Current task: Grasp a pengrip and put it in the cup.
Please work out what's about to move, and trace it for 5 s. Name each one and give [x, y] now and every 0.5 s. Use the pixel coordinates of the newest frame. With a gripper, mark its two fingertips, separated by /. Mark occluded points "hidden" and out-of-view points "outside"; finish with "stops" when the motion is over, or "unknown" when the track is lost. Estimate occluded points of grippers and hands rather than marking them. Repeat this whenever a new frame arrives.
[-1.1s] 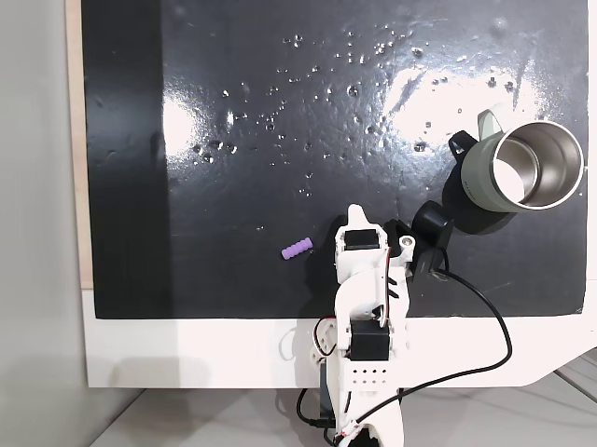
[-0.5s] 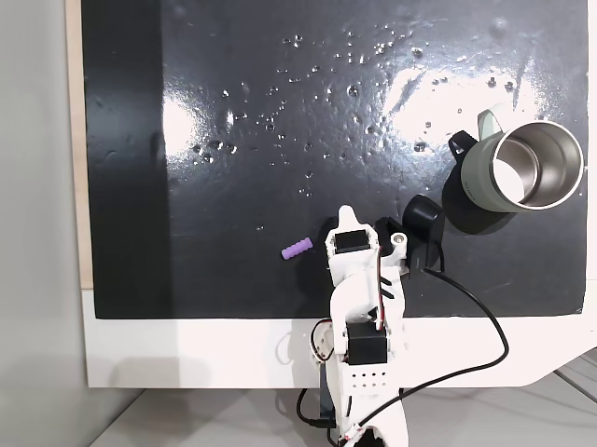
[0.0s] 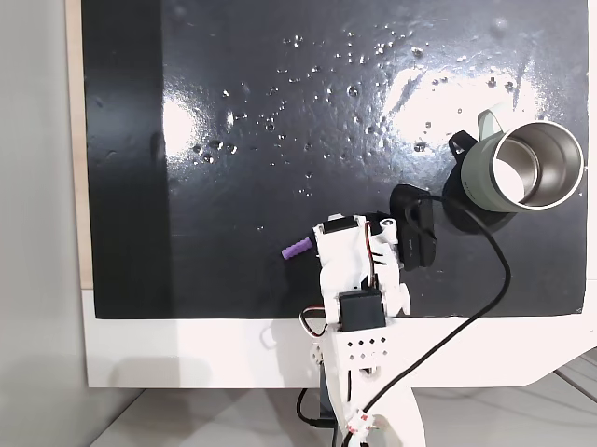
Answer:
purple pen grip: [297, 249] [297, 249] hidden hidden hidden hidden hidden hidden hidden hidden [516, 173]
gripper: [342, 223]/[342, 223] [322, 241]/[320, 235] [307, 247]/[296, 214] [298, 262]/[288, 226] [306, 263]/[299, 230] [304, 256]/[304, 253] [299, 237]/[299, 236] [388, 213]/[387, 211] [506, 192]/[506, 190] [554, 171]/[554, 169] [555, 171]/[542, 113]

